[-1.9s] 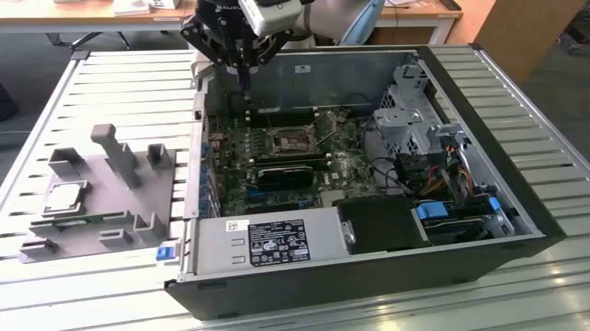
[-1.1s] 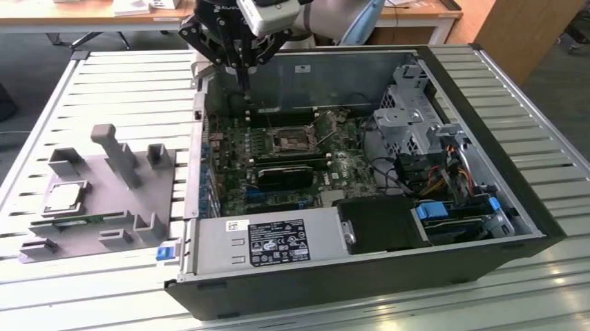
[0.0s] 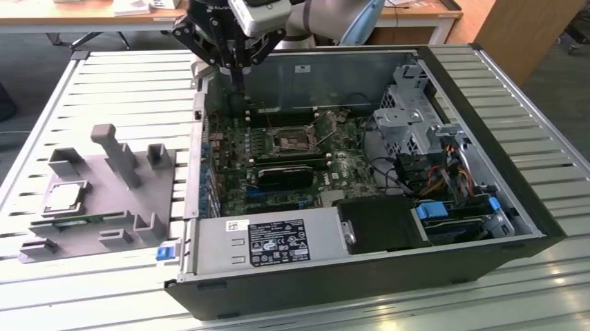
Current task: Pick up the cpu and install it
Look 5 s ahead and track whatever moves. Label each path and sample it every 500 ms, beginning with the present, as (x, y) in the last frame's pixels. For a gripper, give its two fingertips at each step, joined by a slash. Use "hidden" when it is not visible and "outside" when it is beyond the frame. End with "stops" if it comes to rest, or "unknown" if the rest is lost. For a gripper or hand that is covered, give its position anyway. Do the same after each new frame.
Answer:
gripper: (241, 103)/(240, 103) (239, 103)/(238, 103) (237, 103)/(237, 103) (236, 103)/(235, 103) (235, 104)/(234, 104) (234, 104)/(233, 104) (232, 104)/(232, 104) stops

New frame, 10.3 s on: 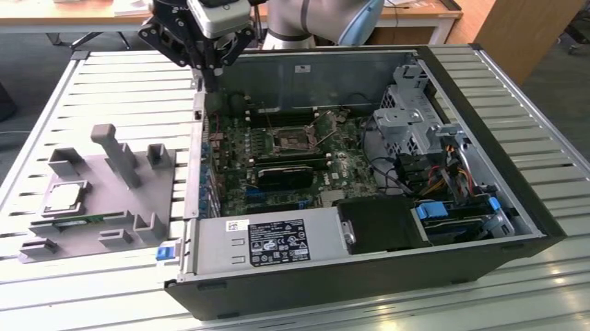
gripper: (216, 105)/(216, 105) (214, 105)/(214, 105) (212, 105)/(211, 105) (207, 106)/(207, 106) (204, 106)/(203, 106) (201, 106)/(201, 106) (199, 106)/(198, 106) (196, 106)/(196, 106) (194, 107)/(194, 107) (192, 107)/(191, 107) (189, 107)/(189, 107)

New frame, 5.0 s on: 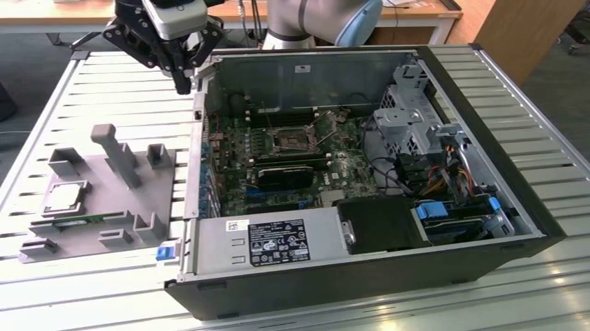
gripper: (189, 107)/(189, 107) (187, 107)/(186, 107) (184, 107)/(184, 107) (182, 107)/(182, 107) (180, 108)/(179, 108) (176, 108)/(176, 108) (174, 108)/(173, 108) (171, 108)/(171, 108) (169, 108)/(169, 108) stops

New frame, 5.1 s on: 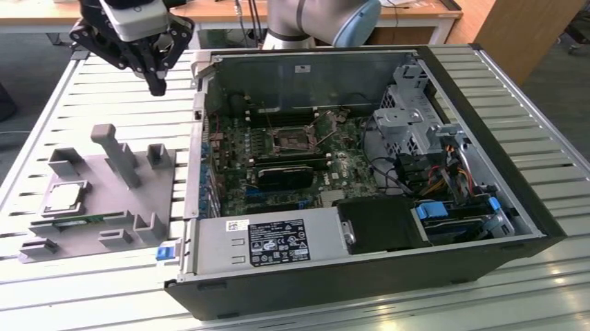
gripper: (165, 109)/(165, 109) (163, 109)/(163, 109) (161, 109)/(161, 109) (160, 109)/(160, 109) (158, 109)/(158, 109) (157, 110)/(156, 110) (155, 110)/(155, 110) (154, 110)/(153, 110) (152, 110)/(152, 110) stops

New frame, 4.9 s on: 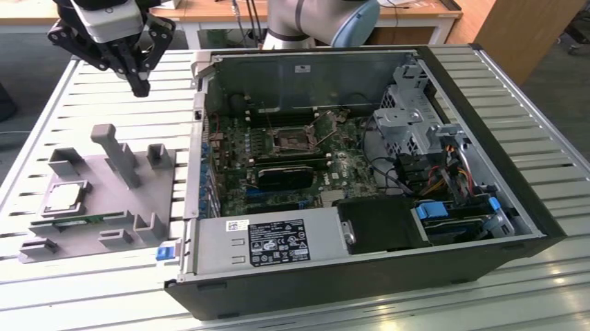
gripper: (149, 110)/(149, 110) (148, 110)/(147, 110) (147, 111)/(146, 111) (145, 111)/(145, 111) (144, 111)/(143, 111) (142, 111)/(142, 111) (141, 111)/(141, 111) (140, 111)/(139, 111) stops

